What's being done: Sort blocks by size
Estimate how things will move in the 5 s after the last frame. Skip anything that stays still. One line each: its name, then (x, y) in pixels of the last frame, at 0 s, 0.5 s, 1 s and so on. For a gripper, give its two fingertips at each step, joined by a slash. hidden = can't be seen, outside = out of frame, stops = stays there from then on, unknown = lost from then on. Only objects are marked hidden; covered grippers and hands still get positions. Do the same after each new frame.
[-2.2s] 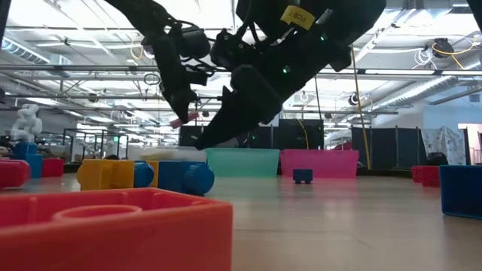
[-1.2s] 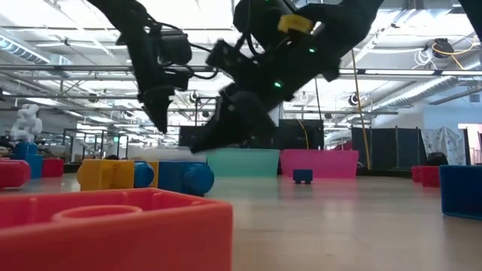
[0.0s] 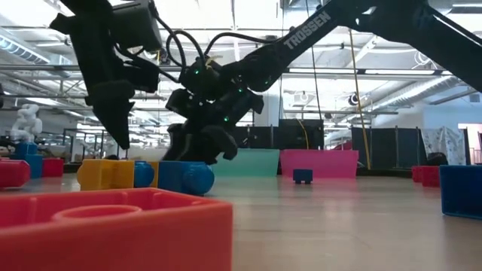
blue block: hidden hidden hidden hidden hidden hidden (197, 155) (218, 148) (241, 147) (248, 169) (248, 169)
robot's left gripper: (125, 147)/(127, 149) (127, 143)/(127, 141) (120, 170)/(117, 175) (137, 172)/(132, 182) (147, 167)/(140, 179) (145, 163)/(141, 175) (142, 140)/(142, 147) (142, 125)/(144, 131) stops
robot's right gripper: (163, 180)/(155, 175) (173, 187)/(165, 185) (162, 167)/(156, 163) (160, 176)/(150, 168) (158, 180)/(151, 174) (158, 181)/(157, 181) (199, 165)/(199, 165) (228, 142)/(230, 140) (243, 146)/(246, 144) (243, 142)/(248, 140) (254, 116)/(257, 116)

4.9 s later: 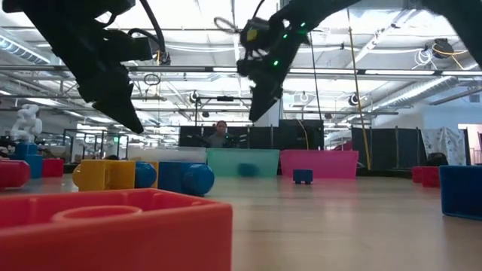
blue block: (185, 178) (185, 178) (185, 178) (185, 178) (185, 178) (185, 178) (185, 178) (185, 178) (189, 170) (217, 133) (237, 131)
robot's left gripper: (140, 127)/(142, 132) (170, 117)/(172, 121) (198, 107)/(201, 108) (212, 135)/(215, 139) (218, 144)/(220, 147) (203, 147)/(201, 147) (166, 127)/(149, 122) (158, 136)/(141, 132) (156, 143)/(142, 143) stops
robot's right gripper: (250, 120)/(253, 120) (283, 119)/(286, 121) (312, 139)/(315, 142) (297, 124)/(298, 131) (305, 155)/(307, 148) (264, 160)/(263, 165) (193, 174)/(206, 171) (171, 198)/(192, 186) (191, 188)/(198, 183) (222, 143)/(226, 138) (238, 130)/(243, 129)

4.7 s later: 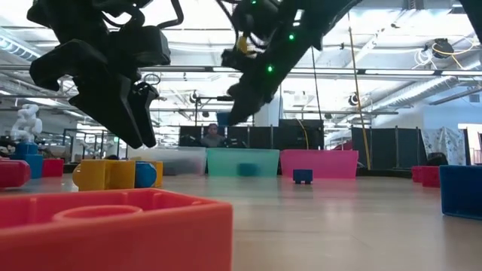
blue block: (228, 119) (242, 139) (256, 158) (256, 166) stops
yellow block: (148, 174) (148, 174) (148, 174) (148, 174) (148, 174) (148, 174) (148, 174) hidden hidden (178, 157) (217, 126)
yellow block: (105, 175) (105, 175) (105, 175) (105, 175) (105, 175) (105, 175) (105, 175) (84, 176) stops
robot's left gripper: (153, 146)/(140, 147) (152, 147)/(138, 147) (148, 149)/(134, 148) (147, 149)/(133, 149) (147, 149)/(133, 149) (146, 150)/(134, 148) (145, 151)/(131, 152) (147, 160)/(133, 164) (149, 184)/(135, 192) (179, 168)/(176, 172) (224, 121)/(226, 123)
robot's right gripper: (228, 124)/(232, 121) (241, 141)/(246, 141) (243, 142)/(252, 140) (236, 139)/(245, 137) (228, 143)/(235, 142) (249, 134)/(254, 134) (266, 113)/(268, 120) (264, 103)/(265, 112) (260, 98)/(262, 107) (263, 93)/(263, 104) (264, 91)/(266, 99)

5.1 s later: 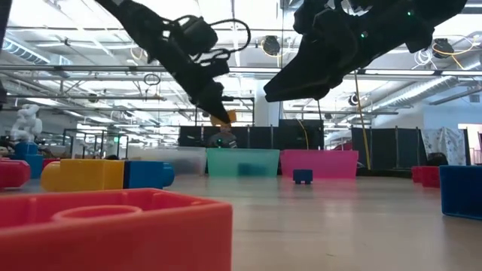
yellow block: (223, 118) (225, 135) (223, 152) (221, 169) stops
blue block: (148, 175) (148, 175) (148, 175) (148, 175) (148, 175) (148, 175) (149, 175) (156, 175) (170, 176) (187, 167) (205, 146)
robot's left gripper: (226, 120)/(229, 122) (234, 140)/(237, 142) (231, 142)/(237, 144) (224, 130)/(231, 132) (201, 114)/(208, 113) (184, 103)/(198, 94) (152, 145)/(171, 138) (139, 173)/(157, 176) (145, 172)/(154, 177) (170, 169)/(178, 172) (196, 139)/(202, 141)
robot's right gripper: (264, 91)/(266, 99) (264, 92)/(266, 99) (265, 94)/(266, 100) (264, 94)/(265, 98) (268, 106)/(272, 109) (271, 110)/(276, 115) (274, 112)/(278, 116) stops

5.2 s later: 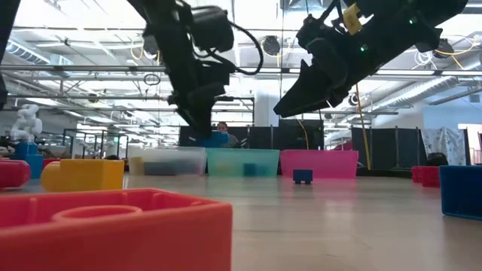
blue block: (211, 139) (227, 130) (225, 141) (224, 164) stops
robot's left gripper: (203, 137)/(209, 138) (221, 129)/(227, 129) (219, 135)/(226, 135) (213, 134)/(220, 133) (163, 114)/(167, 114) (114, 113)/(119, 116) (55, 148)/(68, 157) (56, 152)/(77, 162) (40, 161)/(52, 177) (53, 165)/(63, 177) (126, 147)/(137, 150)

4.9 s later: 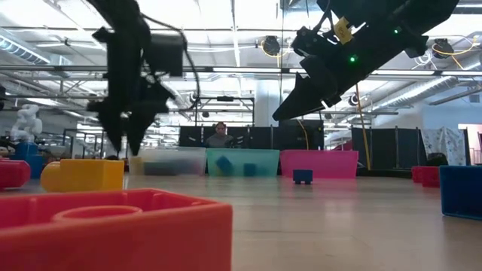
red block: hidden hidden hidden hidden hidden hidden (211, 132) (230, 143) (234, 157) (235, 163) (235, 167)
robot's left gripper: (118, 152)/(133, 156) (101, 142)/(86, 145) (88, 156)/(67, 162) (89, 166)/(66, 172) (86, 167)/(74, 171) (159, 137)/(154, 140) (214, 129)/(217, 132) (230, 134)/(234, 136) (226, 136)/(233, 138) (191, 108)/(197, 107) (122, 91)/(127, 93)

